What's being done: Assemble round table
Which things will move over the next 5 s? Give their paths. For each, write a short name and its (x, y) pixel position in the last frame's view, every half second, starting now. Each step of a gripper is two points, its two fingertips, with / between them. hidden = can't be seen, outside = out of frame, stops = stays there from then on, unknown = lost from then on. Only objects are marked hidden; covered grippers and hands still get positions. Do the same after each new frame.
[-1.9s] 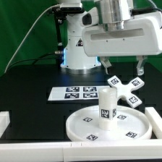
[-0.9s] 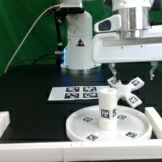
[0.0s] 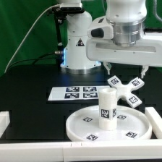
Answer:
gripper: (114, 74)/(138, 77) (105, 80)/(129, 81) (112, 82)/(136, 84) (113, 83)/(137, 84) (110, 87)/(133, 88) (113, 87)/(136, 89) (114, 87)/(136, 90) (114, 90)/(136, 93) (112, 91)/(134, 94) (112, 92)/(134, 95) (115, 92)/(130, 95)

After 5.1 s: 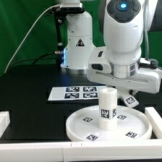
white cross-shaped table base: (122, 92) (111, 73) (114, 67) (117, 62) (114, 65) (101, 71) (107, 76) (111, 80) (110, 86) stops
gripper: (115, 92)/(130, 95) (103, 73)/(119, 75) (110, 62)/(128, 64) (109, 60)/(128, 61) (102, 65)/(122, 67) (88, 72)/(108, 74) (96, 75)/(116, 77) (98, 79)/(118, 81) (97, 86)/(117, 88) stops

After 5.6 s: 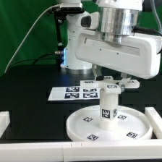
gripper: (101, 84)/(117, 90) (104, 84)/(113, 91) (102, 80)/(118, 88) (95, 69)/(125, 71) (93, 72)/(123, 71) (95, 78)/(122, 75) (96, 82)/(123, 79) (96, 86)/(121, 83) (99, 85)/(118, 84) (101, 83)/(118, 86) (104, 83)/(115, 88)

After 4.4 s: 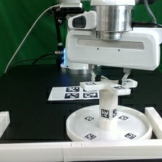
gripper: (100, 83)/(119, 86) (104, 83)/(115, 88) (101, 77)/(122, 82) (96, 77)/(126, 76) (95, 80)/(122, 75) (94, 84)/(120, 79) (99, 86)/(120, 83) (99, 85)/(118, 85) (101, 84)/(115, 87) (104, 83)/(111, 87) (106, 81)/(113, 86)

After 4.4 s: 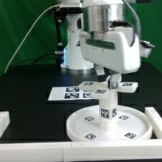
gripper: (102, 83)/(113, 87) (106, 83)/(111, 87) (99, 76)/(122, 78) (99, 78)/(128, 78) (95, 82)/(123, 81) (90, 82)/(120, 82) (95, 86)/(124, 86) (98, 88)/(118, 88) (100, 87)/(118, 90) (105, 86)/(114, 91) (110, 86)/(108, 92)

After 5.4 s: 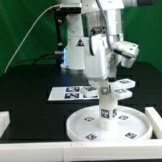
gripper: (111, 85)/(107, 93) (103, 75)/(113, 79) (102, 77)/(125, 79) (93, 81)/(123, 80) (91, 82)/(120, 82) (94, 86)/(123, 86) (99, 87)/(118, 87) (101, 86)/(115, 89) (107, 85)/(111, 91) (110, 85)/(107, 91) (113, 85)/(104, 91)

